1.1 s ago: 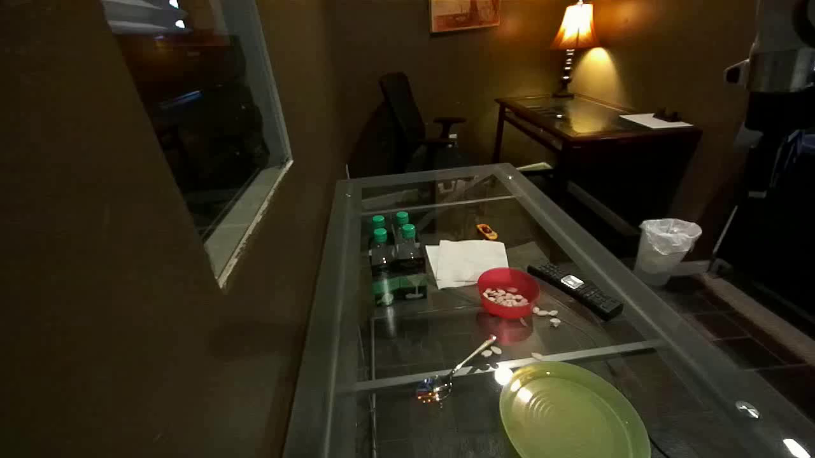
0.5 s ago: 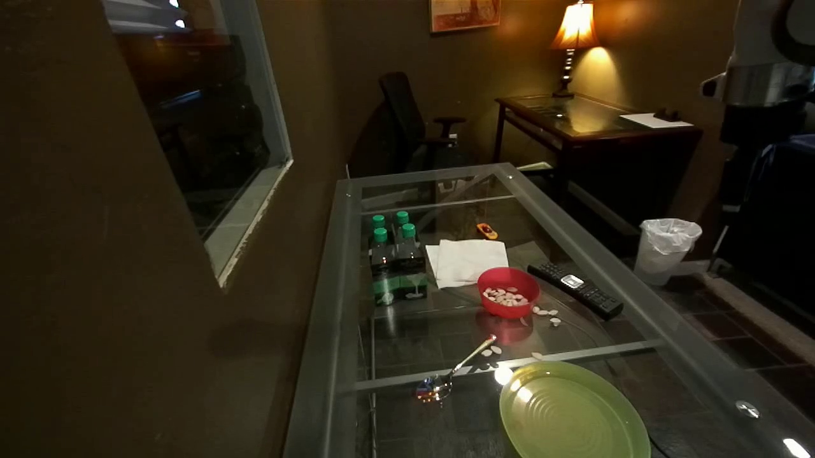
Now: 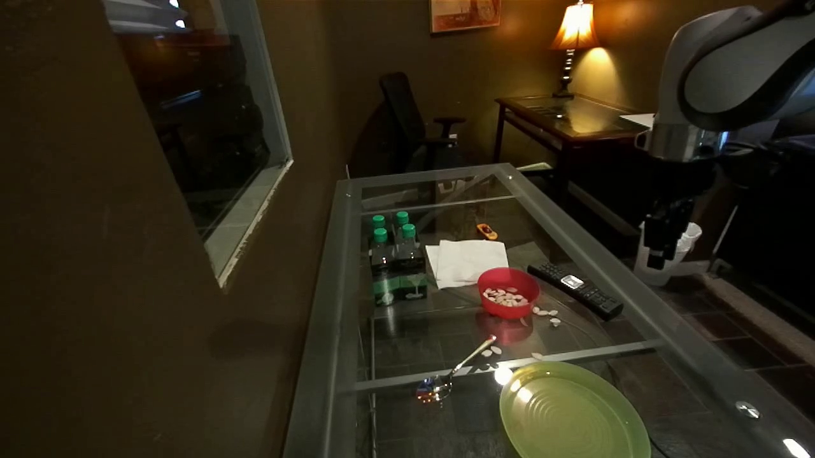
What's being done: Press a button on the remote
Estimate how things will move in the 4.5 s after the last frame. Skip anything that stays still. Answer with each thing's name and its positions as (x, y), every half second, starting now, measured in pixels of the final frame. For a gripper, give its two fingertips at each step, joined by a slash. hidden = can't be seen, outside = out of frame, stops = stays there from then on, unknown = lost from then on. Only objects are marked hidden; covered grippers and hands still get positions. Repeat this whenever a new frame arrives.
gripper: (668, 256)/(657, 266) (619, 271)/(618, 271) (595, 276)/(595, 276) (582, 280)/(582, 280) (578, 283)/(578, 283) (579, 283)/(579, 283) (584, 281)/(584, 281) (577, 272)/(576, 272) (609, 236)/(602, 243) (645, 209)/(630, 226)

